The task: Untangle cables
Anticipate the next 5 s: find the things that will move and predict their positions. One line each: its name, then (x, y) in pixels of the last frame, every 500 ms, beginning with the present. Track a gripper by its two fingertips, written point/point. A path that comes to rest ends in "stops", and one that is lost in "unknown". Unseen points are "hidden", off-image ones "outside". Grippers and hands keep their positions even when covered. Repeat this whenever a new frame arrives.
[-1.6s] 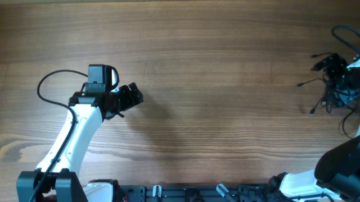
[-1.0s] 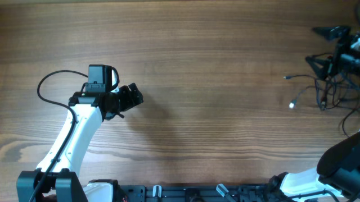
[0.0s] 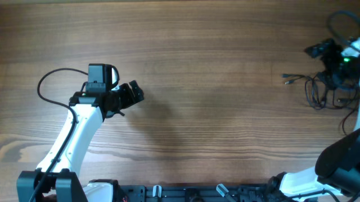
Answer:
robot's left gripper: (121, 104)/(143, 93) (136, 98)/(162, 95) (116, 119)/(143, 111) (111, 119)/(138, 112) stops
robot's right gripper: (304, 51)/(317, 73) (246, 62)/(272, 66) (241, 75)/(265, 78) (249, 91)/(277, 92) (250, 92)/(279, 93) (244, 96)/(271, 98) (249, 92)/(277, 94) (269, 96)/(303, 95) (272, 100)/(308, 95) (263, 100)/(296, 94) (258, 101)/(291, 95)

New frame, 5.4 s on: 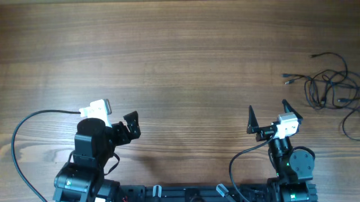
robot's left gripper: (109, 119)/(136, 113) (109, 119)/(136, 113) (109, 119)/(136, 113) (109, 119)/(136, 113) (103, 125)/(130, 117) (93, 118)/(118, 110) (89, 104)/(116, 101) (94, 107)/(124, 107) (105, 104)/(135, 111) (108, 104)/(138, 112) (109, 104)/(139, 113)

